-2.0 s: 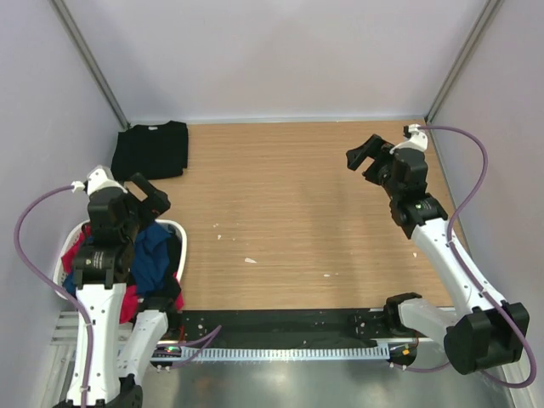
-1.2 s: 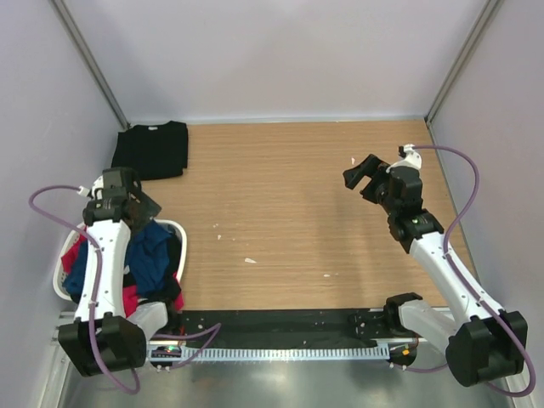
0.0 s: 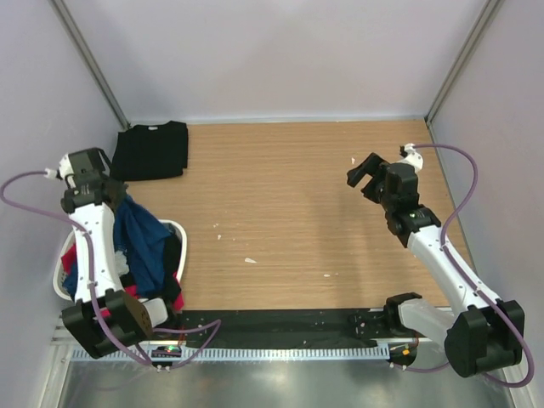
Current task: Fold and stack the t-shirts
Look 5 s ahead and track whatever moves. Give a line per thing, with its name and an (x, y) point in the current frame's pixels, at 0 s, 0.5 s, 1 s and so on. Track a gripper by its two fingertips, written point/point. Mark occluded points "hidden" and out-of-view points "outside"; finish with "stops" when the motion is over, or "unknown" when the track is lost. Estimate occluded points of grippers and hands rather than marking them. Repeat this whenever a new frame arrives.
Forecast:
blue Mickey Mouse t-shirt: (126, 248) (176, 162) (258, 194) (319, 219) (316, 221) (316, 221) (322, 223) (341, 230) (353, 235) (345, 224) (294, 139)
robot's left gripper: (120, 196)/(120, 196) (191, 94)/(191, 94) (288, 146)/(288, 146) (276, 241)/(286, 244) (221, 221)/(251, 219) (215, 230)/(244, 225) (245, 219)/(272, 215) (273, 212)/(300, 210) (299, 197)/(322, 195) (306, 182)/(306, 182) (186, 72)/(186, 72)
robot's right gripper: (350, 172)/(374, 186) (373, 169)/(397, 189) (403, 179)/(428, 203) (355, 199)/(381, 212) (293, 219)/(319, 219) (295, 230)/(295, 230) (325, 183)/(325, 183) (409, 217)/(409, 217) (422, 228)/(422, 228) (398, 216)/(398, 216) (401, 127)/(401, 127)

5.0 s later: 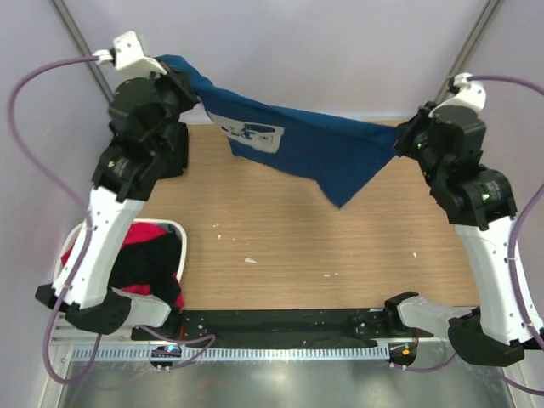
blue Mickey Mouse t-shirt: (293, 138) (264, 181) (235, 222) (229, 232) (228, 235) (228, 236) (230, 233) (257, 175) (236, 183) (257, 201) (291, 215)
robot's left gripper: (185, 72)/(186, 72) (157, 77)/(158, 77) (225, 94)/(225, 94) (241, 127)/(241, 127) (225, 151)/(225, 151) (220, 152)/(220, 152) (218, 150)/(218, 150) (186, 105)/(186, 105) (108, 130)/(108, 130) (192, 84)/(192, 84) (246, 138)/(248, 137)
robot's right gripper: (401, 127)/(401, 127) (431, 111)/(431, 111) (417, 136)/(417, 136) (328, 178)/(333, 179) (282, 216)/(297, 217) (282, 235)/(294, 235) (292, 233)/(292, 233) (339, 139)/(340, 139) (425, 121)/(426, 121) (401, 102)/(402, 102) (372, 162)/(372, 162)

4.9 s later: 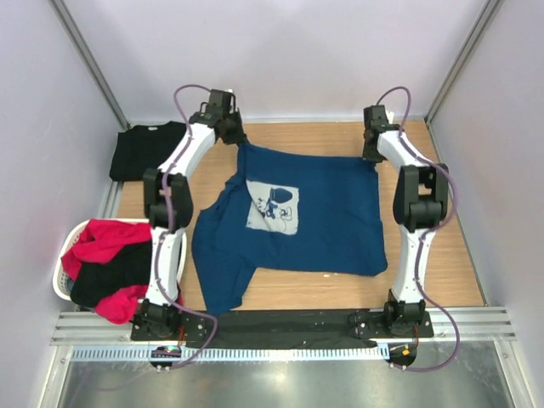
blue Mickey Mouse t-shirt: (291, 218) (295, 197) (297, 200) (298, 201) (296, 210) (293, 216) stops
robot's left gripper: (245, 139)/(246, 139) (210, 138)/(235, 131) (232, 170)/(259, 168) (246, 211)/(262, 211) (249, 243)/(264, 245) (245, 246)/(263, 251) (229, 161)/(251, 157) (229, 172)/(251, 168) (222, 172)/(243, 167) (220, 161)/(241, 155) (231, 148)/(251, 137)
robot's right gripper: (374, 161)/(374, 161) (374, 121)/(374, 121) (376, 157)/(390, 159) (368, 165)/(392, 174) (362, 212)/(382, 221) (374, 236)/(396, 246) (380, 147)/(395, 164) (377, 156)/(381, 175) (375, 162)/(377, 176) (379, 161)/(379, 161) (382, 159)/(382, 160)

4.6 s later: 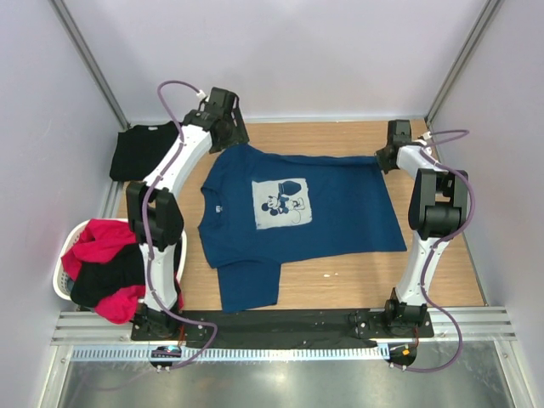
blue Mickey Mouse t-shirt: (293, 216) (293, 216) (293, 216) (293, 216) (294, 220) (298, 227) stops
robot's left gripper: (223, 149)/(244, 142) (230, 146)/(250, 135) (237, 143)/(251, 137) (241, 142)/(242, 142) (250, 193)/(264, 192) (238, 170)/(262, 166) (252, 201)/(271, 202) (252, 213)/(253, 213) (220, 239)/(229, 239) (225, 218)/(240, 215) (241, 223)/(257, 223)
robot's right gripper: (380, 164)/(380, 164) (381, 165)/(381, 165) (380, 170)/(380, 170) (380, 170)/(380, 171) (380, 174)/(380, 174) stops

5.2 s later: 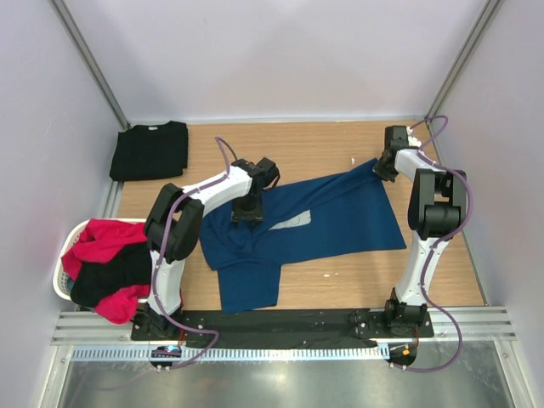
blue Mickey Mouse t-shirt: (298, 227) (297, 224) (294, 199) (281, 166) (260, 195) (311, 230) (318, 208) (319, 200) (324, 201) (329, 209) (330, 214)
robot's left gripper: (239, 227)/(251, 227) (244, 220)/(244, 220) (200, 127)/(201, 127) (172, 114)/(172, 114) (53, 83)/(54, 84) (227, 92)/(227, 92) (262, 114)/(262, 114) (261, 110)/(262, 110) (262, 123)/(262, 124) (280, 162)/(280, 162) (265, 189)/(265, 189)
robot's right gripper: (380, 178)/(380, 178) (380, 178)/(380, 178) (390, 108)/(391, 108) (470, 82)/(471, 82) outside (444, 136)/(444, 136) (410, 156)/(410, 156) (410, 129)/(410, 129) (409, 134)/(409, 134) (409, 145)/(409, 146) (424, 143)/(424, 144)

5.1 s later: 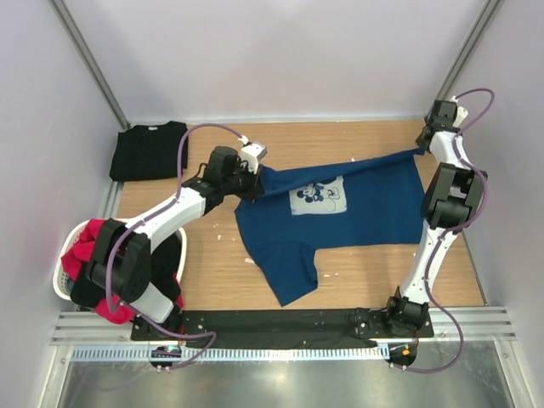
blue Mickey Mouse t-shirt: (330, 215) (330, 218) (330, 218) (330, 218) (330, 218) (329, 218) (328, 218) (318, 220) (311, 220) stops
robot's left gripper: (264, 191)/(264, 191) (262, 209)/(262, 209) (264, 216)/(264, 216) (263, 215)/(265, 216) (252, 196)/(275, 209) (250, 170)/(273, 169) (250, 185)/(268, 181) (238, 191)/(251, 186) (228, 189)/(243, 183) (222, 174)/(246, 163) (222, 193)/(244, 179)
robot's right gripper: (425, 147)/(425, 147) (418, 169)/(418, 169) (416, 172)/(417, 172) (416, 172)/(417, 172) (410, 156)/(433, 168) (401, 139)/(424, 152) (365, 163)/(385, 173) (374, 175)/(389, 183) (382, 181)/(397, 189) (407, 161)/(419, 171) (404, 176)/(410, 181)

